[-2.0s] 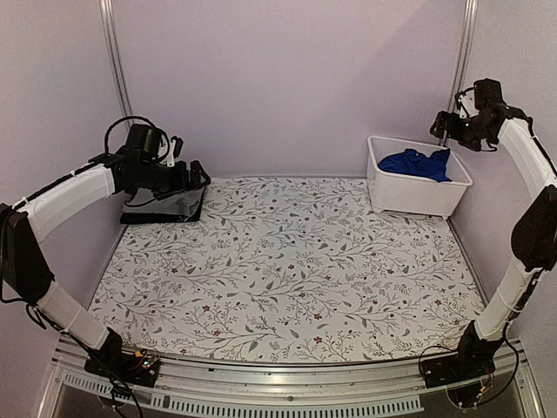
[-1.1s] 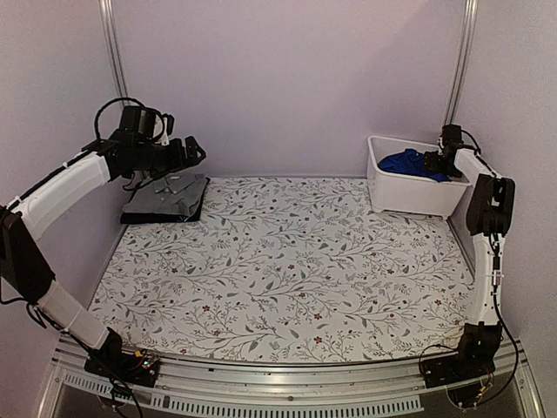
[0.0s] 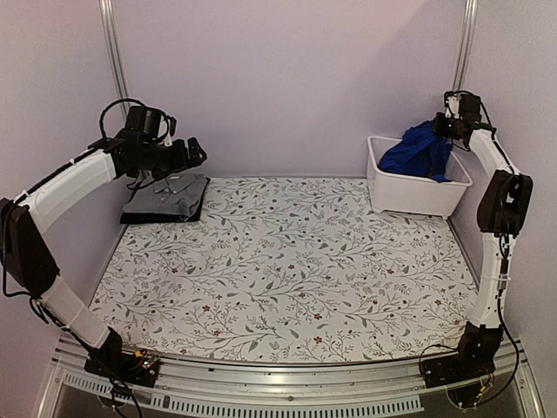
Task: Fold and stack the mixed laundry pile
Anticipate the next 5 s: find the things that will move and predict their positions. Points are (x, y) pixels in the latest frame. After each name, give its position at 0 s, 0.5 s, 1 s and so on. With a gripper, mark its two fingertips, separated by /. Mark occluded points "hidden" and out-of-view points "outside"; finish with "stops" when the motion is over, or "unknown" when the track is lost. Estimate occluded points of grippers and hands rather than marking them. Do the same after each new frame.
blue t-shirt: (418, 157) (407, 133) (339, 102) (248, 168) (231, 262) (225, 302) (238, 298) (269, 291) (284, 289) stops
robot's left gripper: (177, 168)/(206, 157) (179, 169)/(207, 157) (178, 166)/(205, 155) (165, 168)/(194, 157) (163, 192)/(191, 183) (167, 249)/(195, 238) (168, 269)/(195, 258) (184, 256)/(210, 247) (178, 286)/(199, 278) (178, 297)/(199, 288) (178, 297)/(200, 288)
robot's right gripper: (432, 123)/(432, 123) (401, 70)/(401, 70) (343, 13)/(343, 13) (289, 8)/(289, 8) (337, 214)/(359, 213) (276, 260)/(288, 246) (260, 286)/(271, 278) (318, 270)/(330, 267) (304, 302)/(308, 288) (301, 333)/(302, 319) (300, 339)/(301, 327)

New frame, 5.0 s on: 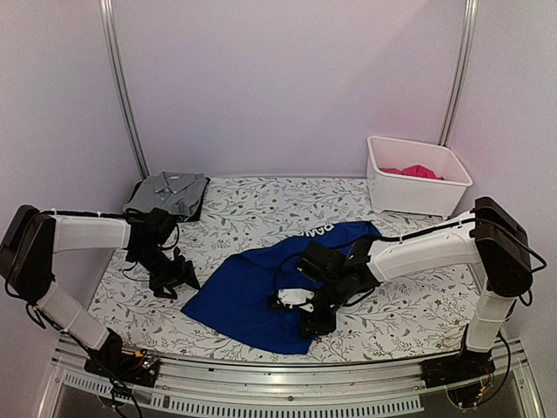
blue t-shirt: (284, 289) (284, 289) (284, 289) (284, 289) (284, 289) (284, 289) (286, 287) (290, 284) (281, 214) (285, 162) (289, 142)
robot's left gripper: (178, 297)/(200, 288) (178, 297)/(200, 288) (178, 297)/(200, 288) (178, 297)/(200, 288) (178, 297)/(200, 288) (177, 298)/(199, 288) (184, 310)/(202, 302) (201, 306)/(202, 305) (175, 194)/(175, 194) (161, 113)/(161, 113) (129, 56)/(129, 56)
robot's right gripper: (300, 339)/(301, 327) (298, 326)/(298, 326) (298, 311)/(298, 311) (301, 328)/(302, 322) (298, 327)/(299, 325) (299, 309)/(299, 309) (317, 250)/(317, 250) (332, 228)/(332, 228) (374, 127)/(375, 127) (406, 38)/(406, 38) outside

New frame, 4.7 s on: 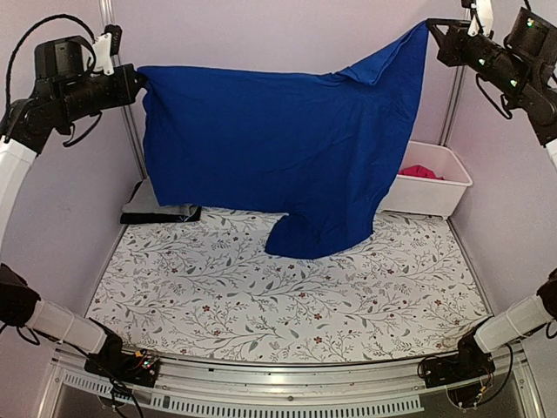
blue t-shirt: (287, 144) (292, 141) (301, 211) (276, 276) (265, 290) (265, 291) (276, 283) (283, 278) (283, 277) (283, 272) (282, 266)
robot's left gripper: (145, 80)/(145, 80) (109, 43)/(109, 43) (129, 76)/(129, 76) (163, 177)/(169, 177) (143, 198)/(174, 197) (156, 228)/(186, 223) (146, 233)/(176, 225) (151, 239)/(179, 230) (174, 261)/(203, 254) (177, 261)/(205, 253) (166, 251)/(194, 239)
robot's right gripper: (428, 22)/(428, 22) outside outside (339, 125)/(353, 119) (325, 157)/(348, 150) (311, 229)/(330, 227) (339, 227)/(358, 221) (338, 214)/(358, 208) (334, 237)/(353, 234) (342, 237)/(361, 237) (346, 221)/(365, 224)

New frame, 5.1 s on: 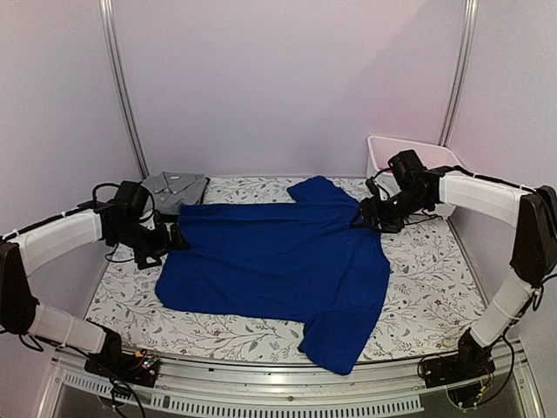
robot's left gripper: (162, 262)/(189, 247) (156, 306)/(182, 284) (155, 315)/(176, 296) (152, 303)/(169, 288) (167, 285)/(177, 277) (178, 261)/(197, 248) (150, 299)/(173, 281) (169, 253)/(192, 235) (173, 283)/(189, 275) (194, 281)/(209, 280) (193, 286)/(202, 286)
robot's right gripper: (349, 227)/(368, 232) (361, 323)/(380, 328) (361, 331)/(371, 335) (369, 324)/(369, 324) (372, 321)/(372, 321) (376, 317)/(377, 317) (378, 315)/(378, 315) (379, 310)/(379, 310) stops

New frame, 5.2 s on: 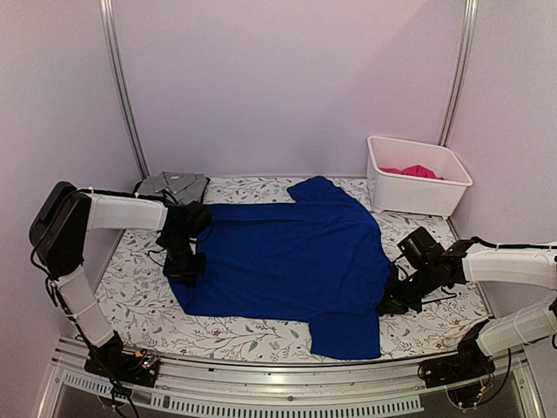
blue t-shirt: (285, 265) (283, 266) (281, 266) (281, 266) (281, 266) (281, 266) (281, 266) (282, 265) (282, 262) (281, 249) (280, 244)
robot's left gripper: (192, 287)/(194, 287) (167, 303)/(167, 303) (142, 310)/(158, 300) (145, 316)/(165, 299) (149, 325)/(164, 312) (157, 323)/(158, 321) (149, 320)/(160, 311) (157, 316)/(157, 316) (157, 290)/(157, 290) (160, 274)/(160, 274) (165, 266)/(165, 266)
robot's right gripper: (377, 310)/(378, 310) (377, 310)/(377, 310) (375, 314)/(378, 316) (371, 324)/(385, 332) (372, 332)/(372, 333) (373, 326)/(373, 326) (371, 323)/(371, 323) (370, 321)/(370, 321) (372, 299)/(372, 299) (369, 258)/(369, 258) (361, 241)/(361, 241)

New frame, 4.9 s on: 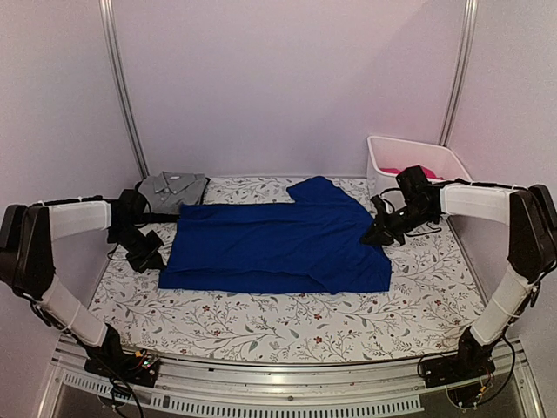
blue t-shirt: (280, 244) (280, 242) (280, 242) (280, 242) (280, 241) (280, 241) (280, 241) (277, 248) (273, 253) stops
robot's left gripper: (164, 267)/(164, 267) (168, 264)/(168, 264) (170, 259)/(170, 259) (165, 264)/(165, 264) (165, 260)/(168, 256) (157, 259)/(173, 243) (184, 274)/(196, 265) (175, 287)/(186, 279) (184, 256)/(205, 247) (304, 261)/(316, 278) (324, 278)/(328, 302)
robot's right gripper: (362, 241)/(362, 241) (360, 237)/(360, 237) (360, 237)/(360, 237) (369, 245)/(369, 245) (365, 235)/(368, 238) (376, 240)/(385, 247) (373, 269)/(380, 273) (380, 286)/(387, 289) (378, 269)/(386, 274) (368, 264)/(377, 269) (363, 270)/(372, 275)

